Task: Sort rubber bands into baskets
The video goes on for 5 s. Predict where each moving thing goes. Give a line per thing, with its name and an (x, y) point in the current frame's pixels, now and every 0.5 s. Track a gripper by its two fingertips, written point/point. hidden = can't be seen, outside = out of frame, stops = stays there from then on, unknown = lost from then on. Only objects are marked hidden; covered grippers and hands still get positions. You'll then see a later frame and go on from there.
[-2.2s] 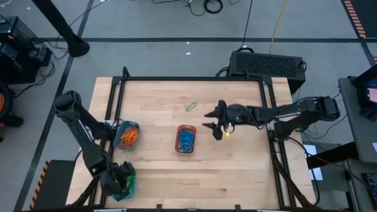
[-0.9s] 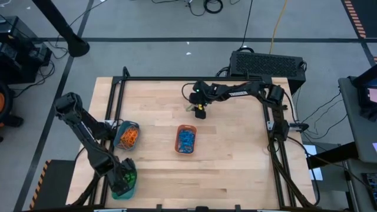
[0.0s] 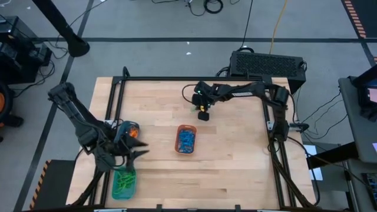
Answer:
green rubber band: (194, 108) (191, 125) hidden hidden hidden hidden (144, 168) (135, 171) (126, 175) stops
robot's left gripper: (148, 147)/(149, 153) (166, 142)/(167, 148) (184, 139)/(185, 144) (189, 142)/(189, 147) (189, 143)/(189, 145) (187, 148)/(187, 148) (156, 169)/(156, 169) (129, 183)/(129, 183) (122, 179)/(122, 180) (121, 179)/(122, 182) (144, 156)/(143, 159)
robot's right gripper: (196, 109)/(196, 109) (193, 122)/(193, 121) (190, 141)/(190, 141) (190, 143)/(190, 143) (189, 143)/(189, 143) (193, 145)/(192, 139) (206, 145)/(205, 138) (208, 151)/(206, 144) (209, 151)/(207, 144) (210, 151)/(208, 144) (215, 140)/(213, 133)

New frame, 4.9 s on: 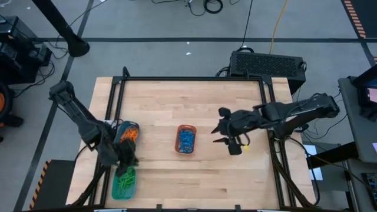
robot's left gripper: (138, 164)/(138, 167) (150, 131)/(150, 136) (137, 114)/(137, 118) (132, 112)/(132, 116) (141, 119)/(141, 123) (145, 122)/(145, 126) stops
robot's right gripper: (213, 143)/(211, 135) (226, 133)/(225, 126) (230, 126)/(230, 119) stops

